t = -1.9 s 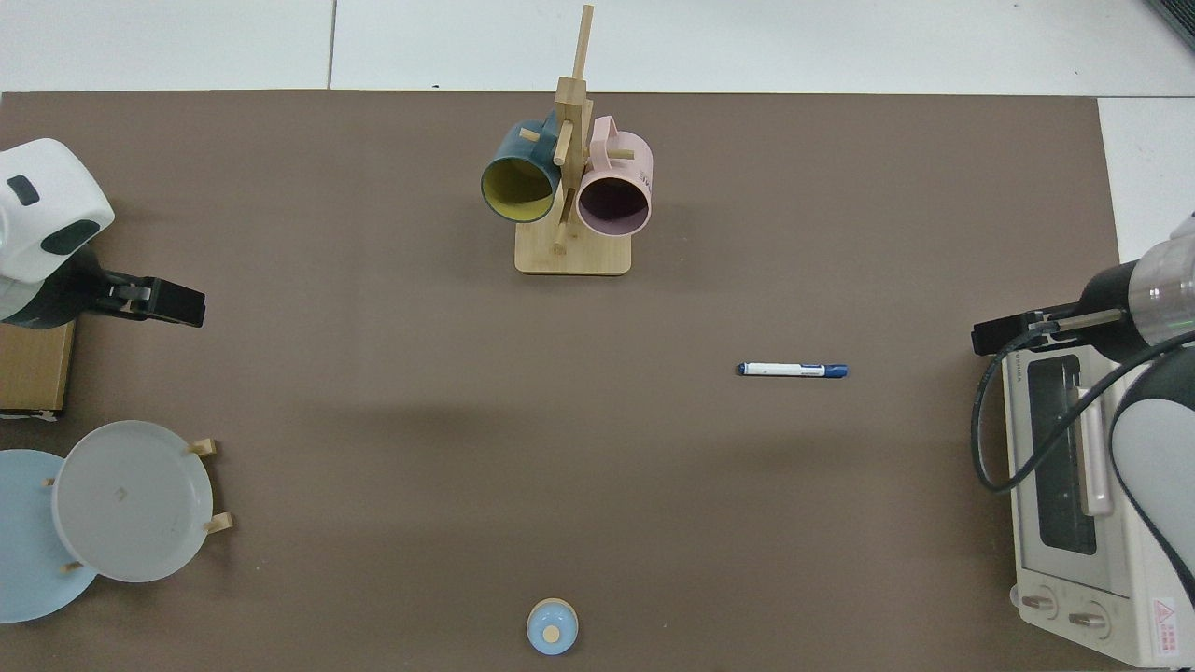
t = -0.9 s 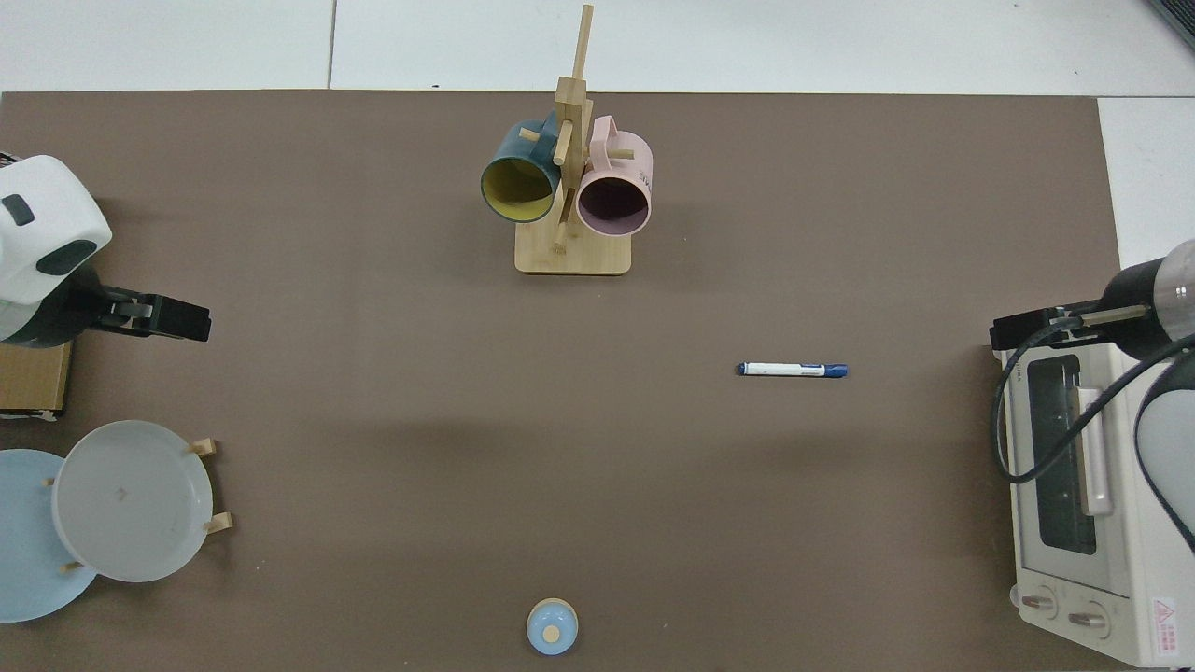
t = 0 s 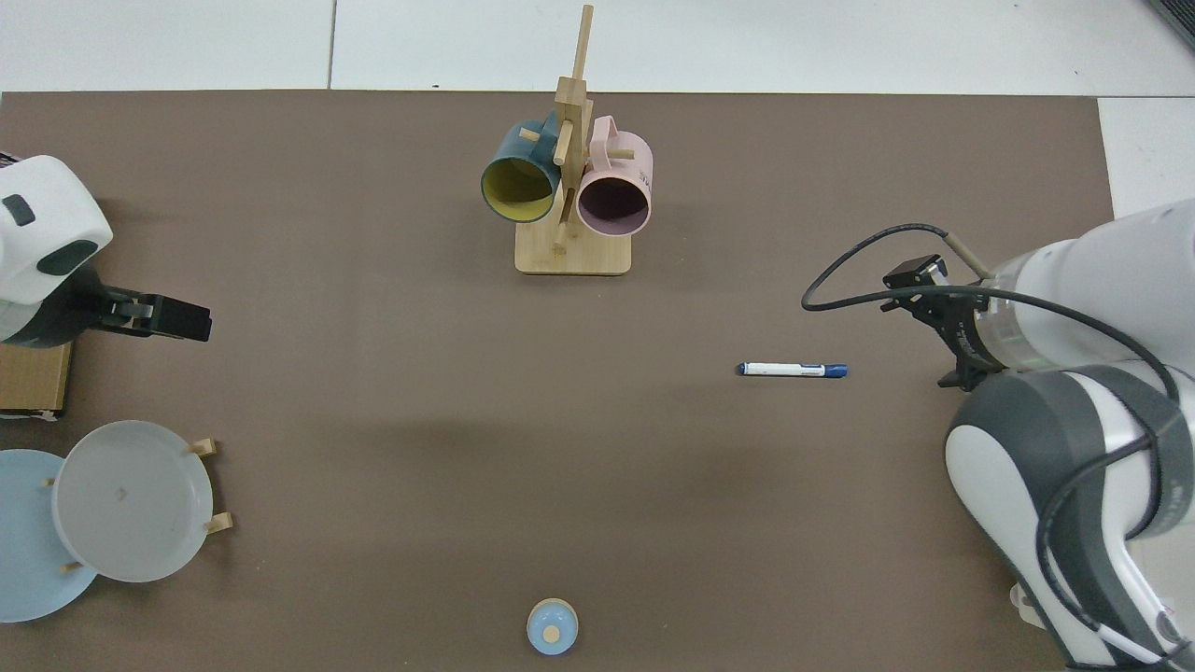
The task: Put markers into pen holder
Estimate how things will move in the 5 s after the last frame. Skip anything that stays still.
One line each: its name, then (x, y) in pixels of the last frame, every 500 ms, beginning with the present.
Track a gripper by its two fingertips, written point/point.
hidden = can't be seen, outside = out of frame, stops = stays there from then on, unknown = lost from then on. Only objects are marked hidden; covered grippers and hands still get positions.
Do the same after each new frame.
white marker with blue cap: (792, 370) (792, 370) (792, 370) (792, 370) (792, 370) (791, 372) (784, 379) (766, 362) (709, 350) (583, 352) (503, 366)
robot's left gripper: (203, 330)/(109, 319) (209, 331)/(116, 320) (213, 332)/(119, 321) (215, 333)/(122, 321) (215, 334)/(122, 322) (216, 334)/(123, 322) (216, 334)/(123, 322) (220, 336)/(128, 323) (240, 346)/(150, 324) (250, 349)/(181, 289) (271, 324)/(236, 228)
robot's right gripper: (947, 372)/(892, 304) (873, 407)/(859, 336) (851, 407)/(841, 342) (838, 403)/(829, 340) (836, 408)/(826, 346) (832, 392)/(823, 360) (819, 383)/(816, 371) (824, 359)/(820, 345) (755, 350)/(752, 334) (620, 362)/(619, 344) (572, 374)/(571, 356)

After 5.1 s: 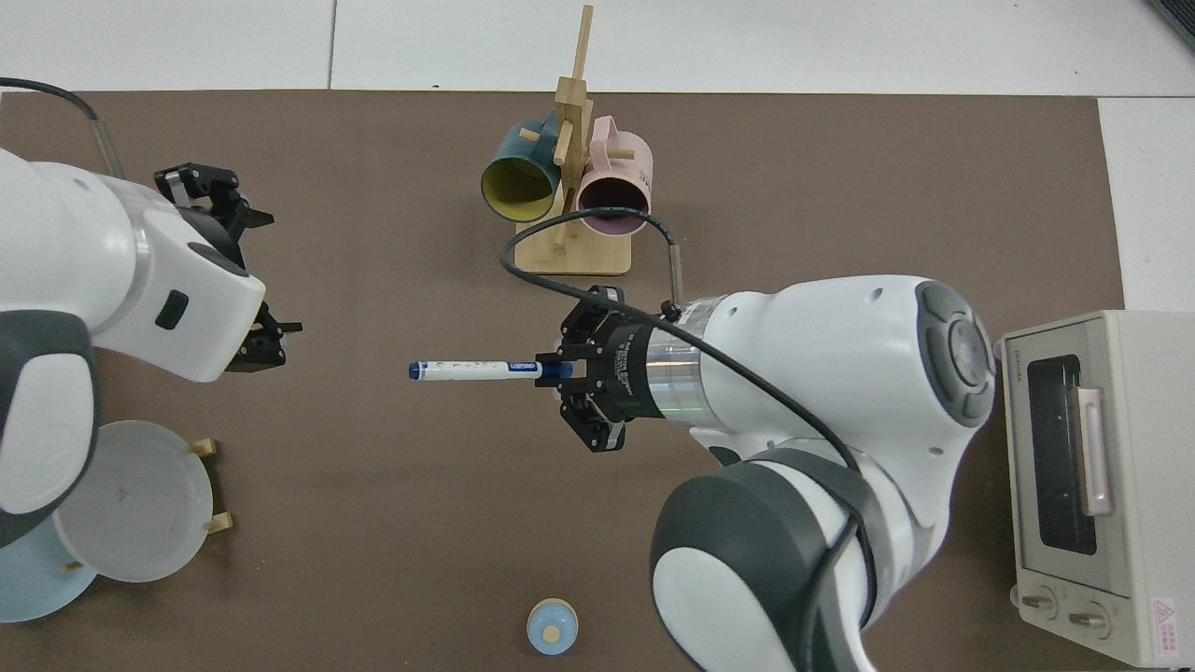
white marker with blue cap: (489, 370) (459, 385) (457, 386) (457, 386) (457, 386) (413, 373) (232, 334) (9, 336) hidden hidden hidden
robot's left gripper: (288, 324)/(260, 225) (338, 394)/(336, 293) (355, 424)/(354, 319) (409, 415)/(408, 351) (430, 399)/(429, 380) (396, 389)/(393, 370) (183, 355)/(177, 338) outside outside outside outside
robot's right gripper: (548, 380)/(548, 362) (512, 396)/(512, 378) (511, 396)/(511, 377) (511, 396)/(511, 377) (512, 396)/(512, 378) (521, 408)/(521, 351) (648, 412)/(622, 326) (854, 351)/(800, 282) (978, 362)/(898, 318) (1125, 375)/(1033, 370) (1146, 362)/(1053, 374)

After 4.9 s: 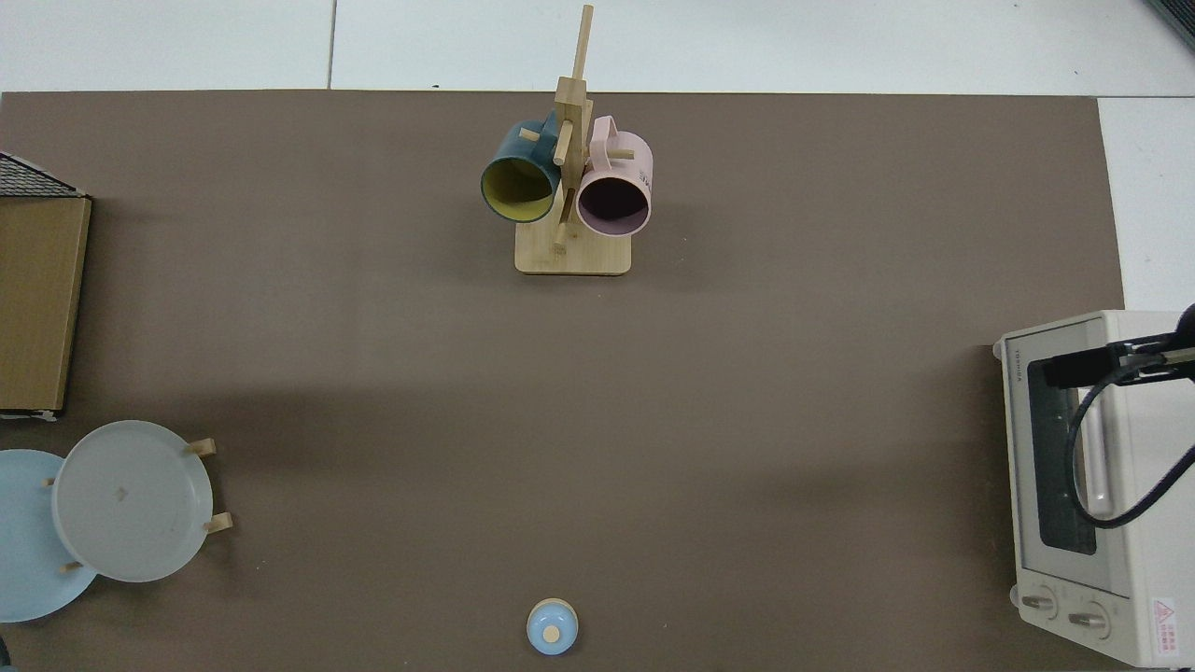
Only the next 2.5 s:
robot's left gripper: outside outside outside (135, 267)/(65, 207) (237, 274)/(154, 243) (154, 331)/(57, 312)
robot's right gripper: (1145, 362)/(1052, 375) (1144, 362)/(1050, 369) (1147, 354)/(1050, 363) (1146, 348)/(1050, 356) (1137, 342)/(1041, 351) (1131, 350)/(1035, 355)

